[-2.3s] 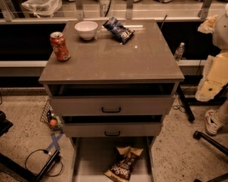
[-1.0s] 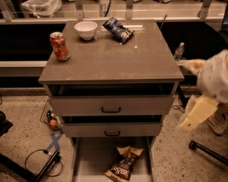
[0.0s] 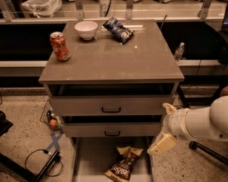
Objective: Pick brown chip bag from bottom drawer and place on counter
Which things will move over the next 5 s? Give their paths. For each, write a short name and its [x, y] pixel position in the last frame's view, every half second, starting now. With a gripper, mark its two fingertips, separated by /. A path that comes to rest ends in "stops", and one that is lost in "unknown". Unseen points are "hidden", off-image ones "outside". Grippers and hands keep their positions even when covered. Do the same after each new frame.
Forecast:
brown chip bag: [124, 164] [124, 164] [124, 164] [124, 164] [124, 164] [124, 164] [124, 164] [121, 165] [118, 168] [117, 169] [117, 170]
robot gripper: [149, 152]/[164, 105] [146, 152]/[162, 107] [138, 161]/[156, 123] [132, 169]/[151, 139] [130, 169]/[151, 142] [125, 171]/[142, 145] [116, 173]/[131, 149] [112, 170]/[123, 153] [110, 167]/[118, 157] [112, 164]/[116, 159] [113, 163]/[115, 160]

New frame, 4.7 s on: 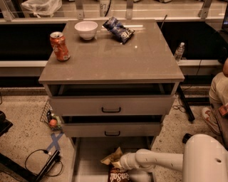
brown chip bag: [117, 170] [117, 170] [119, 169] [121, 168] [138, 162] [167, 157] [176, 154] [177, 140] [187, 111] [195, 74] [183, 47]
robot gripper: [112, 163]/[115, 160] [113, 163]/[115, 160] [116, 163]/[118, 159] [121, 163]/[122, 158] [140, 160]/[142, 154] [172, 154]/[173, 149] [181, 150]/[183, 145] [183, 134]/[184, 130] [194, 103]/[196, 98] [204, 60]/[205, 55] [190, 30]/[191, 25]

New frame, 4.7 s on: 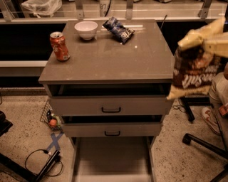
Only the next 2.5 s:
brown chip bag: [197, 61] [176, 40] [156, 31] [154, 30] [149, 37] [141, 48]
robot gripper: [204, 46]/[206, 41] [183, 21]/[183, 16] [160, 9]/[161, 5] [158, 8]/[158, 4] [154, 12]/[157, 2] [150, 18]/[157, 1]

